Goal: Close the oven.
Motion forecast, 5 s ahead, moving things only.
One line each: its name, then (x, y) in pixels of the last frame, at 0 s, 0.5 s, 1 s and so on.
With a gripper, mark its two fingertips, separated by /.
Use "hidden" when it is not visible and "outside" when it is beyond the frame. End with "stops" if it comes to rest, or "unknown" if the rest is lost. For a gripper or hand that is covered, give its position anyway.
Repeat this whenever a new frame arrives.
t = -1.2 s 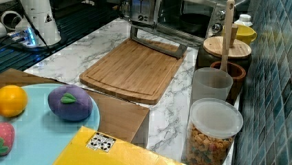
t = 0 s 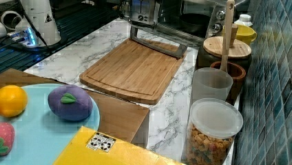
toaster oven glass door: (167, 39) (167, 39) (167, 39) (167, 39) (167, 39) (167, 39) (167, 39) (167, 39) (168, 37) (171, 34) (173, 31)
robot gripper: outside outside (154, 46)/(147, 41) (156, 46)/(150, 42) (159, 46)/(154, 44) (160, 44)/(156, 43) (161, 44)/(157, 43) (161, 44)/(157, 43) (162, 41)/(158, 40) (165, 37)/(161, 35) (169, 33)/(165, 31)

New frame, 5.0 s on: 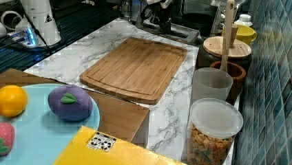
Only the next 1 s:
toaster oven glass door: (173, 31) (180, 24) (184, 19)

